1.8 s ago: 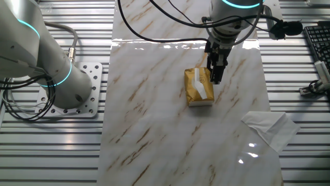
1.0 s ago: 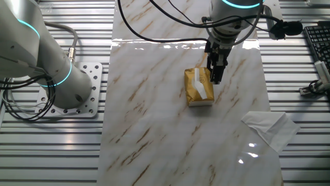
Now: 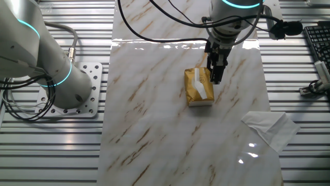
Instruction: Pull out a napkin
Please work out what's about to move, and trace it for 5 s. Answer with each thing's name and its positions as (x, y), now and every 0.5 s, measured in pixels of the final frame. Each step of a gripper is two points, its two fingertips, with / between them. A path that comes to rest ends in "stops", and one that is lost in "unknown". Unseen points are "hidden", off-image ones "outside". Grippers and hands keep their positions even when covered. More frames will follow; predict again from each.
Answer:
gripper: (210, 53)/(213, 80) (209, 54)/(212, 80) (210, 63)/(211, 74) (210, 68)/(210, 68) (210, 69)/(210, 69) (210, 71)/(210, 71) (209, 74)/(209, 74) (207, 75)/(207, 75) (206, 76)/(206, 76) (204, 77)/(204, 77) (202, 79)/(202, 79)

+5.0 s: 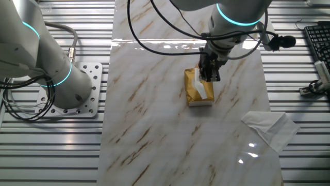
gripper: (202, 79)/(202, 79) (201, 79)/(201, 79) (200, 78)/(201, 81) (199, 73)/(203, 87) (197, 67)/(205, 92) (196, 68)/(206, 91) (193, 71)/(208, 89) (190, 70)/(211, 88) (191, 73)/(208, 87) stops

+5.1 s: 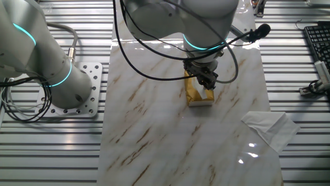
gripper: (192, 74)/(206, 87) (195, 78)/(202, 84) (197, 80)/(200, 83) (199, 82)/(199, 82) (199, 82)/(199, 82) (201, 79)/(201, 79) (202, 69)/(202, 69) (201, 62)/(201, 62) stops

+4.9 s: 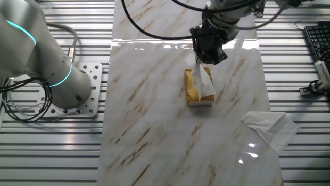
white paper napkin: (202, 80) (201, 80) (199, 80) (199, 82) (199, 84) (199, 87) (199, 88) (201, 87) (204, 85) (209, 84) (212, 84)
gripper: (199, 61)/(199, 61) (198, 61)/(198, 61) (196, 62)/(196, 62) (195, 67)/(195, 67) (197, 72)/(197, 72) (198, 76)/(198, 76) (200, 79)/(200, 79) (212, 82)/(212, 82) (221, 83)/(221, 83) (226, 83)/(226, 83) (228, 82)/(228, 82)

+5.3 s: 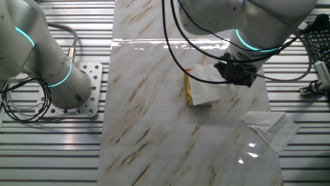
white paper napkin: (211, 84) (212, 84) (212, 83) (215, 81) (228, 79) (230, 80) stops
gripper: (229, 81)/(229, 81) (230, 80)/(230, 80) (233, 76)/(233, 76) (235, 72)/(235, 72) (240, 67)/(240, 67) (235, 70)/(235, 70) (234, 70)/(236, 72) (229, 68)/(239, 75) (230, 73)/(234, 76) (227, 79)/(227, 79) (225, 80)/(225, 80)

